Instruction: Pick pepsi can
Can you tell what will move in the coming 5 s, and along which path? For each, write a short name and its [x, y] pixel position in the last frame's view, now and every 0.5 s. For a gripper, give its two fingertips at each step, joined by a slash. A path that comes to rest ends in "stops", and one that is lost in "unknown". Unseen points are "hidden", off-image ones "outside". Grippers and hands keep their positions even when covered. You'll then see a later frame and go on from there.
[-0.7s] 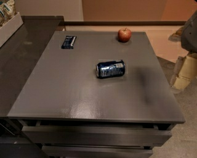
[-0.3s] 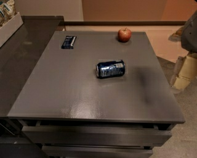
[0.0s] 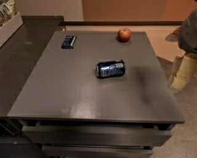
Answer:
blue pepsi can: [110, 69] [110, 69] [110, 69] [110, 69] [110, 69] [110, 69] [110, 69] [111, 70] [110, 66] [107, 57] [106, 43]
robot gripper: [173, 91]/[167, 39] [155, 90]/[150, 42] [141, 89]/[133, 44] [129, 87]/[120, 45] [122, 85]/[112, 46] [115, 84]/[106, 49] [112, 85]/[103, 54] [110, 81]/[106, 61] [108, 75]/[106, 60] [106, 66]/[104, 51] [105, 52]/[103, 38]

